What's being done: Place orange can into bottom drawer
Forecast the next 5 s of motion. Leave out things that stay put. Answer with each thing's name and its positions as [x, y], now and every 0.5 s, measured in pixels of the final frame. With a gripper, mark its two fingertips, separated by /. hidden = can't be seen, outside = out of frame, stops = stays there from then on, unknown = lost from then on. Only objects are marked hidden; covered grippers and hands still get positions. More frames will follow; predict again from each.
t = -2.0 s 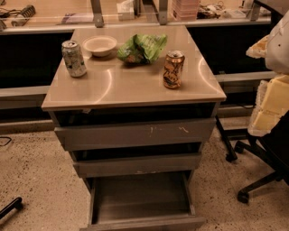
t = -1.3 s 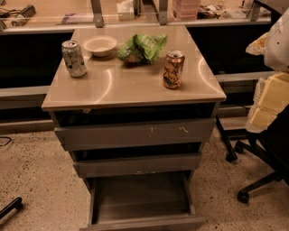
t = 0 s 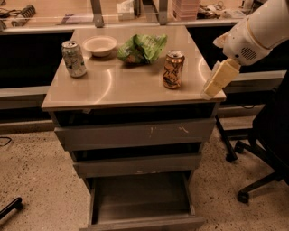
orange can: [173, 69] [173, 69] [173, 69] [173, 69] [173, 69] [173, 69] [173, 68] [171, 69] [170, 70] [173, 75] [177, 86]
robot gripper: [205, 97]/[214, 43] [201, 95]/[210, 43] [197, 93]/[207, 44] [185, 88]/[195, 43] [174, 85]/[184, 45] [169, 83]/[177, 50] [166, 78]/[171, 58] [165, 77]/[168, 62] [164, 78]/[167, 63] [168, 84]/[170, 67] [171, 97]/[172, 76]

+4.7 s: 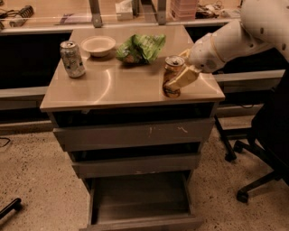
orange can: [173, 76] [179, 91] [182, 101] [181, 119] [179, 156] [175, 173] [168, 184] [159, 191] [155, 194] [155, 196] [158, 196]
robot gripper: [168, 86]/[170, 69] [173, 103]/[172, 79] [175, 114]/[173, 88] [174, 131]/[173, 106] [175, 168]/[173, 142] [171, 183]/[170, 158] [164, 194]/[163, 171] [156, 202]/[154, 180] [153, 204]/[150, 184] [153, 206]/[151, 186] [154, 206]/[153, 187]

